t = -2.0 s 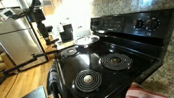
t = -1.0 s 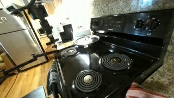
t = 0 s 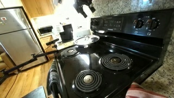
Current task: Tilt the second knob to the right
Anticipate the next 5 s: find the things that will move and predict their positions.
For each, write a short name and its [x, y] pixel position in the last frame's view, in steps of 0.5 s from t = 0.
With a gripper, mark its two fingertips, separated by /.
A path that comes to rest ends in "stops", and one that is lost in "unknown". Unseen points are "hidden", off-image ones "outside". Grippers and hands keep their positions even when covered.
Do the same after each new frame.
gripper: [95, 11]/[88, 17] [115, 5]/[106, 15] [117, 5]/[108, 15] [122, 7]/[113, 16] [132, 14]/[121, 21] [135, 19]/[124, 21] [135, 19]/[124, 21] [136, 21]/[125, 22] [141, 23]/[130, 23] [141, 25]/[130, 25] [142, 27]/[131, 26]

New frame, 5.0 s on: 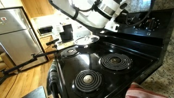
gripper: [142, 27]/[131, 26] [143, 27]/[132, 26] [142, 26]/[130, 26] [140, 27]/[129, 27] [140, 27]/[129, 27] [140, 28]/[129, 28] [136, 25]/[124, 26] [136, 22]/[124, 24] [136, 22]/[124, 24] [137, 24]/[125, 26] [135, 22]/[123, 24]

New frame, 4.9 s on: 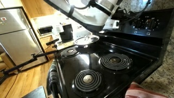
gripper: [137, 22]/[125, 24] [136, 23]/[124, 25] [137, 23]/[124, 25] [136, 23]/[123, 25] [136, 22]/[123, 25] [138, 24]/[125, 27] [138, 25]/[125, 28] [139, 24]/[125, 27] [138, 25]/[125, 28] [139, 26]/[132, 27] [139, 26]/[132, 27]

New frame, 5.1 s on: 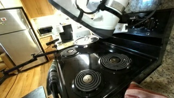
gripper: [139, 26]/[132, 27] [137, 24]/[125, 27] [137, 22]/[124, 25] [135, 27]/[123, 28] [136, 26]/[123, 27] [136, 22]/[123, 23] [136, 22]/[123, 23] [137, 23]/[124, 24] [137, 23]/[126, 24] [138, 23]/[134, 23] [137, 23]/[134, 23]

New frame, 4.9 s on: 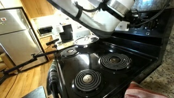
gripper: [137, 23]/[134, 23] [137, 23]/[134, 23] [138, 23]/[134, 23] [138, 23]/[135, 23] [137, 23]/[134, 23] [137, 24]/[134, 23] [136, 24]/[133, 22] [138, 26]/[133, 22] [138, 26]/[132, 22] [141, 26]/[131, 20] [137, 30]/[126, 24]

